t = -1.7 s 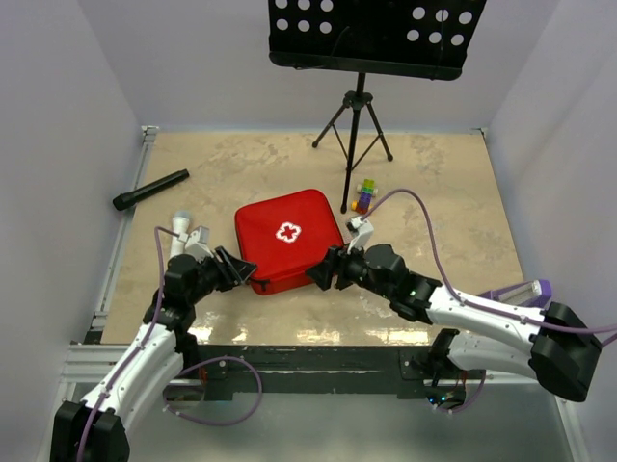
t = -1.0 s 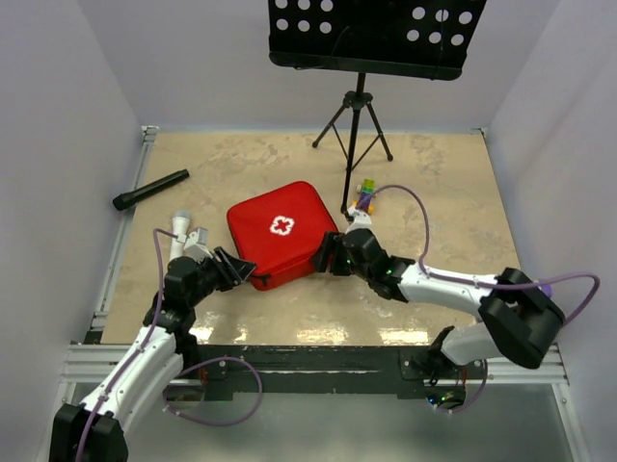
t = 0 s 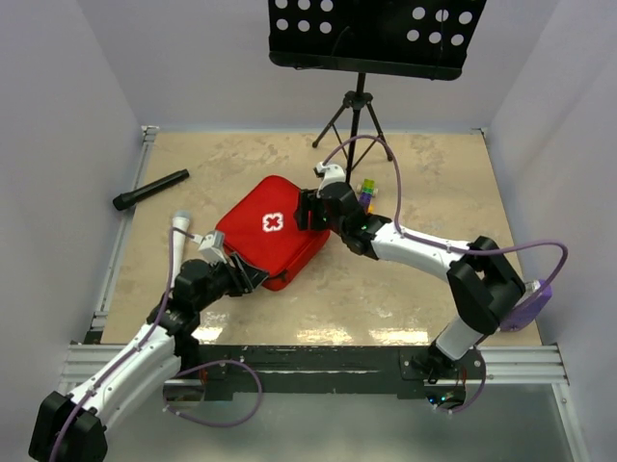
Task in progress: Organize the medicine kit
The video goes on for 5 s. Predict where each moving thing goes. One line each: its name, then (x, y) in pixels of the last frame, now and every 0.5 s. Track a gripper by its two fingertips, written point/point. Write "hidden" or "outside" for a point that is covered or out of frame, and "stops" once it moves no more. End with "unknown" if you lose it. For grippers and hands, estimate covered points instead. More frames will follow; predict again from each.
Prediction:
red first aid kit case: (274, 232) (275, 231) (276, 230) (276, 226) (276, 223) (275, 224) (275, 224) (274, 224) (275, 224) stops
robot's left gripper: (257, 275)/(268, 273) (252, 279)/(268, 277) (258, 269)/(274, 267) (251, 256)/(267, 254) (252, 267)/(265, 266) (253, 267)/(263, 267) (253, 270)/(261, 270) (256, 273)/(257, 273) (256, 272)/(256, 272) (258, 267)/(258, 267) (264, 266)/(264, 266)
robot's right gripper: (295, 214)/(316, 210) (306, 202)/(331, 199) (303, 204)/(324, 201) (307, 207)/(327, 204) (304, 210)/(324, 207) (304, 212)/(324, 208) (304, 213)/(324, 209) (304, 214)/(323, 210) (309, 215)/(330, 212) (308, 237)/(328, 236) (298, 235)/(316, 237)

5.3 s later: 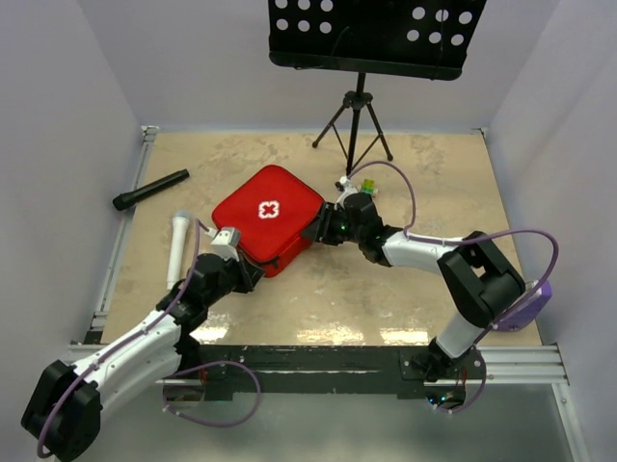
robot's left gripper: (264, 270)/(264, 270) (272, 274)/(272, 274) stops
robot's right gripper: (301, 233)/(308, 234) (303, 230)/(303, 230) (295, 240)/(298, 240) (289, 259)/(301, 254) (287, 268)/(298, 262) (287, 266)/(296, 261) (292, 260)/(293, 259) (289, 261)/(304, 250) (286, 269)/(300, 257) (283, 267)/(295, 258) (286, 265)/(291, 261)

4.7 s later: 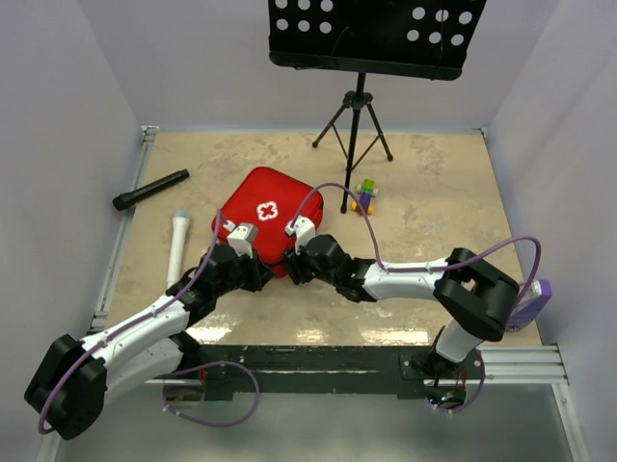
robot's right gripper: (284, 266)/(294, 258) (287, 265)/(289, 262) (288, 265)/(288, 265) (282, 271)/(282, 271) (265, 277)/(265, 277) (267, 274)/(279, 261) (283, 261)/(297, 251) (281, 261)/(296, 250) (280, 269)/(293, 259) (275, 265)/(288, 256) (278, 263)/(281, 260)

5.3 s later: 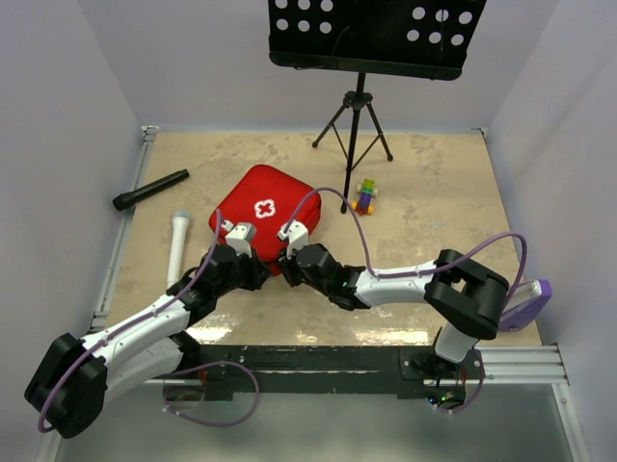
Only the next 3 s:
robot's left gripper: (272, 271)/(272, 271) (272, 271)/(272, 271) (274, 274)/(274, 274) (276, 275)/(276, 275) (270, 273)/(270, 273) (234, 261)/(265, 261) (197, 236)/(231, 222)
robot's right gripper: (279, 263)/(281, 261) (279, 263)/(281, 261) (283, 267)/(285, 265) (279, 272)/(280, 270) (268, 274)/(270, 271) (272, 276)/(288, 260) (318, 248)/(338, 244)

